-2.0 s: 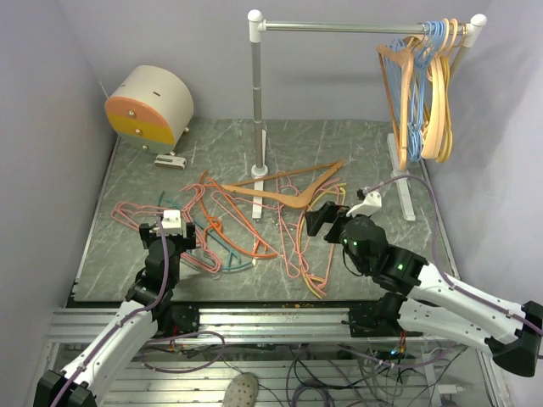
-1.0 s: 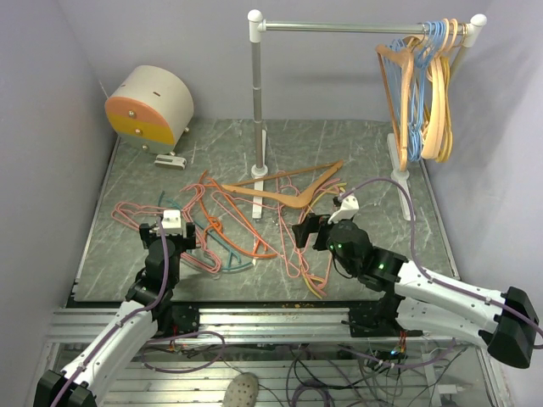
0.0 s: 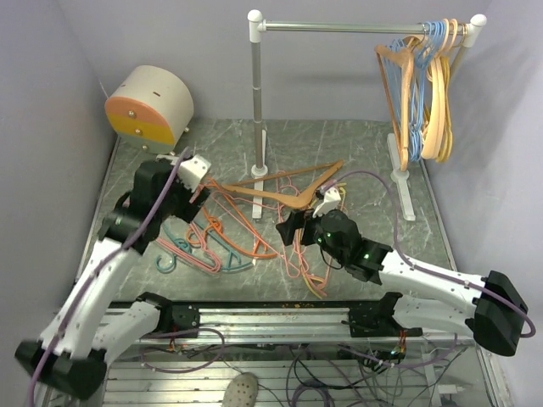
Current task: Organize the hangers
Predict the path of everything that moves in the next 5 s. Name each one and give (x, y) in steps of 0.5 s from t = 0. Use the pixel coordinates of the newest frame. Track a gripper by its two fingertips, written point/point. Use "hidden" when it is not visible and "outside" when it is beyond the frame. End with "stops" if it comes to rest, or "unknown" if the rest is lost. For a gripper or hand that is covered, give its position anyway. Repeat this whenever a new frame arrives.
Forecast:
wooden hanger: (288, 185) (288, 185) (288, 185) (288, 185) (288, 185) (288, 185) (288, 186) (290, 184) (302, 172) (314, 160) (323, 151)
robot's left gripper: (169, 182)/(195, 201) (219, 182)/(228, 209) (268, 178)/(271, 200) (287, 185)/(286, 207) (280, 189)/(278, 206) (276, 193)/(275, 206) (274, 200)/(273, 208) (277, 201)/(277, 205) (297, 175)/(298, 180) (322, 170)/(326, 171) (333, 171)/(337, 172)
robot's right gripper: (278, 224)/(304, 219) (299, 209)/(326, 207) (323, 208)/(351, 209) (342, 209)/(369, 213) (343, 210)/(370, 215) (342, 210)/(369, 215) (340, 210)/(368, 215) (336, 210)/(362, 214) (319, 218)/(343, 214) (305, 216)/(327, 213) (294, 210)/(316, 211)

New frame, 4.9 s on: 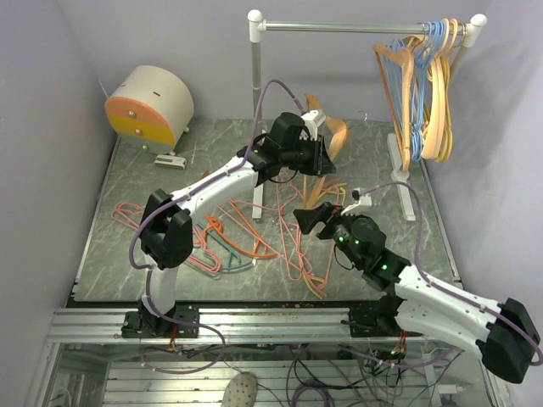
wooden hanger: (323, 151) (322, 151) (321, 151) (318, 146) (315, 118) (302, 78) (288, 68) (279, 75) (274, 89) (269, 102) (263, 101)
robot's left gripper: (332, 171)/(337, 172) (331, 181)/(335, 181) (330, 175)/(334, 175) (317, 167)/(338, 180) (213, 82)/(251, 105) (104, 84)/(149, 79) (94, 91)/(138, 85) (97, 94)/(141, 89) (155, 107)/(191, 122) (207, 189)/(220, 215) (263, 202)/(264, 230)
robot's right gripper: (296, 210)/(318, 211) (293, 199)/(309, 201) (299, 198)/(301, 199) (308, 203)/(311, 203) (319, 188)/(322, 188) (311, 150)/(315, 149) (297, 134)/(300, 134) (277, 134)/(281, 133) (268, 138)/(280, 135) (296, 142)/(331, 137) (336, 195)/(367, 197)

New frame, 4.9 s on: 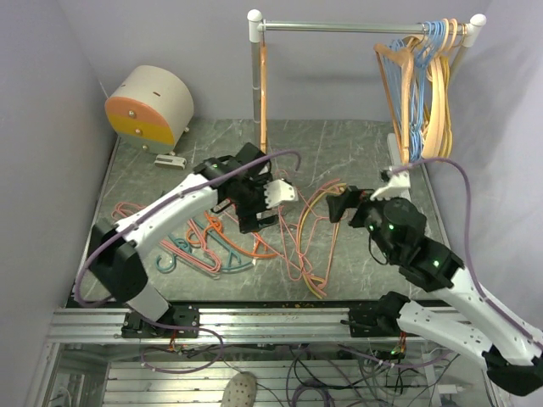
pink wire hanger: (301, 222) (301, 222) (301, 222) (301, 222) (308, 225) (316, 223) (321, 220) (322, 219) (323, 216) (335, 207) (341, 177)
robot's left gripper: (256, 202)/(259, 230) (311, 197)/(299, 222) (324, 208)/(310, 227) (325, 208)/(316, 223) (321, 211)/(317, 219) (320, 213)/(320, 213) (333, 198)/(333, 198) (330, 194)/(330, 194) (331, 194)/(331, 194) (340, 167)/(329, 198) (297, 86)/(310, 125)
robot's right gripper: (328, 195)/(360, 194) (361, 194)/(389, 202) (370, 198)/(397, 207) (374, 200)/(402, 210) (381, 201)/(408, 212) (379, 205)/(404, 216) (348, 219)/(375, 228) (320, 236)/(342, 240) (311, 239)/(316, 239) (322, 237)/(328, 238) (319, 221)/(326, 219)

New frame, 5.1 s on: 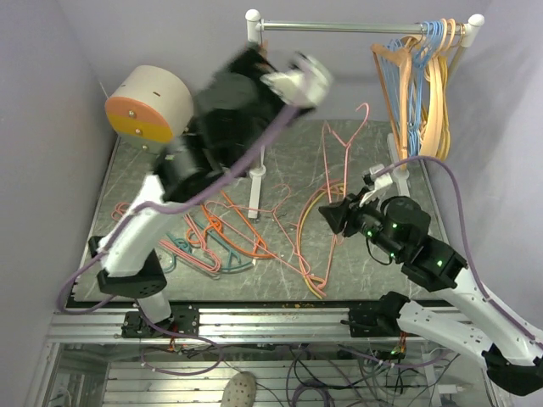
pink wire hanger: (341, 165) (312, 111) (306, 79) (283, 82) (281, 88) (267, 88) (272, 90) (273, 90) (274, 90) (279, 90) (281, 90)
pink wire hanger: (264, 231) (264, 231) (264, 231) (264, 231) (264, 231) (264, 231) (264, 231) (264, 231) (264, 230) (265, 221) (294, 199)
robot's left gripper: (242, 52)/(277, 86) (43, 53)/(104, 43) (68, 58)/(123, 56) (83, 65)/(134, 70) (145, 114)/(179, 130) (171, 164)/(196, 181) (179, 193)/(198, 211) (180, 194)/(199, 211) (170, 192)/(191, 208) (166, 189)/(188, 205) (155, 168)/(181, 182)
robot's right gripper: (321, 207)/(329, 204) (298, 162)/(307, 156) (287, 121)/(296, 115) (268, 125)/(275, 119) (269, 128)/(297, 109) (291, 141)/(321, 126) (294, 216)/(314, 209) (283, 244)/(294, 239) (282, 243)/(289, 240) (287, 235)/(288, 235) (311, 219)/(312, 219)

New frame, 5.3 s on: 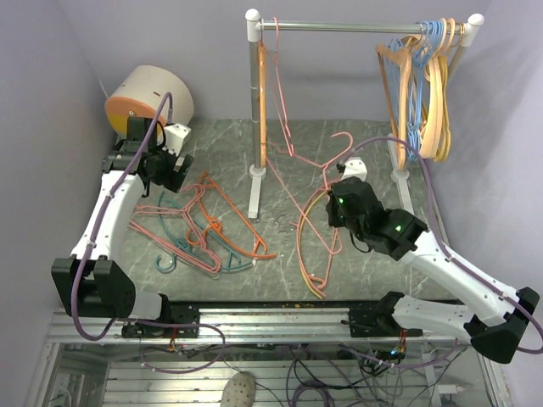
pink wire hanger: (282, 90) (274, 90) (271, 90) (274, 90) (272, 90) (272, 90) (279, 90) (277, 90) (271, 90) stops
pink wire hanger: (311, 187) (328, 147) (313, 102) (311, 67) (302, 70) (294, 81) (293, 87) stops
robot's left gripper: (152, 169)/(179, 183) (146, 174)/(174, 185) (147, 177)/(175, 187) (147, 176)/(175, 187) (149, 176)/(176, 187) (154, 183)/(180, 194) (158, 195)/(181, 209) (170, 200)/(180, 214) (173, 200)/(178, 210) (176, 213)/(179, 219) (177, 215)/(177, 215)
robot's right gripper: (328, 206)/(330, 206) (348, 170)/(349, 170) (336, 133)/(337, 133) (327, 95)/(328, 94) (320, 98)/(322, 97) (307, 105)/(316, 101) (309, 94)/(347, 83) (301, 186)/(330, 174) (312, 191)/(340, 182) (309, 193)/(337, 184) (300, 211)/(326, 201)

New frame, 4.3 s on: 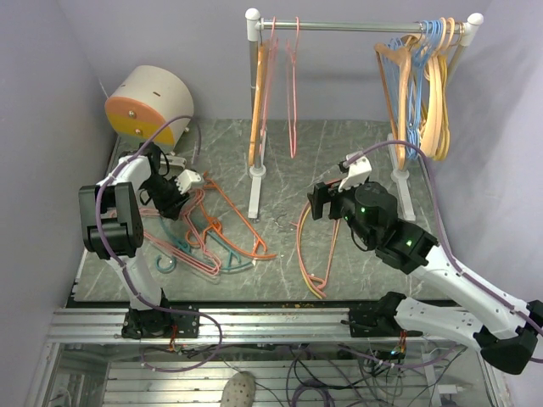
pink wire hanger: (171, 229) (177, 228) (183, 228) stops
robot's left gripper: (175, 211)/(179, 219) (177, 215)/(177, 215) (176, 207)/(176, 207) (178, 206)/(178, 206) (179, 211)/(179, 211) (179, 210)/(179, 210) (180, 211)/(180, 211) (182, 211)/(182, 211) (188, 212)/(188, 212) (192, 212)/(192, 212) (195, 212)/(195, 212)
robot's right gripper: (309, 193)/(338, 184) (305, 199)/(332, 190) (278, 223)/(300, 211) (235, 237)/(247, 221) (227, 235)/(233, 226) (225, 239)/(229, 232) (225, 240)/(225, 239) (226, 237)/(227, 236) (230, 237)/(231, 236) (229, 242)/(231, 240) (226, 242)/(228, 239)

